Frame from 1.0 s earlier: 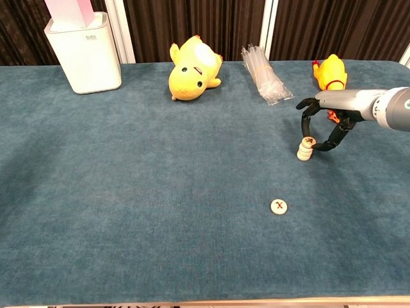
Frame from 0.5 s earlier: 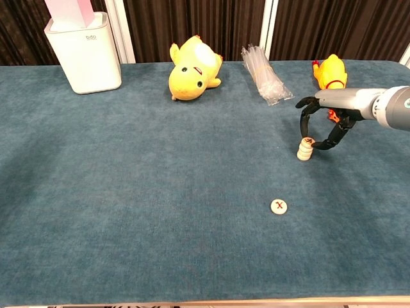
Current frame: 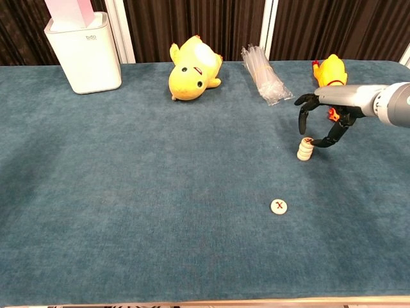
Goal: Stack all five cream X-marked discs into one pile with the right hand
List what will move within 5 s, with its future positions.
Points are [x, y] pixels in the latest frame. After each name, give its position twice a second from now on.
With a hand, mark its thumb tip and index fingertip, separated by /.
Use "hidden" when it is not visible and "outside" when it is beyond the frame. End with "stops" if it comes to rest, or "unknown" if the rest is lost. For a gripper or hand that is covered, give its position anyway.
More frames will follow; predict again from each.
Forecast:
cream disc with red X: [279, 207] [279, 207] [279, 207] [279, 207] [279, 207] [279, 207] [279, 207] [280, 209] [281, 209] [282, 206] [286, 182]
right robot hand: [311, 143]/[302, 133] [305, 141]/[284, 121] [313, 180]/[283, 145] [308, 209]/[276, 169] [295, 211]/[272, 183] [292, 211]/[274, 191] [291, 217]/[275, 199] [286, 217]/[274, 202] [284, 217]/[274, 203] [284, 214]/[274, 201] [288, 190]/[280, 177]

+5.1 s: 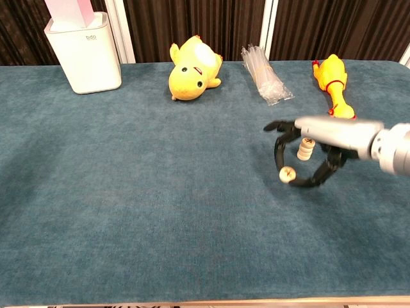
cream disc with red X: [288, 175] [304, 136] [312, 131] [315, 136] [312, 137] [309, 138] stops
right robot hand: [290, 183]/[281, 170] [306, 142]/[298, 132] [313, 135]/[306, 126] [316, 141]/[309, 132] [312, 142]/[306, 134] [310, 142]/[304, 134] [310, 142]/[301, 132] [312, 134]/[295, 113] [314, 123]/[289, 87] outside outside

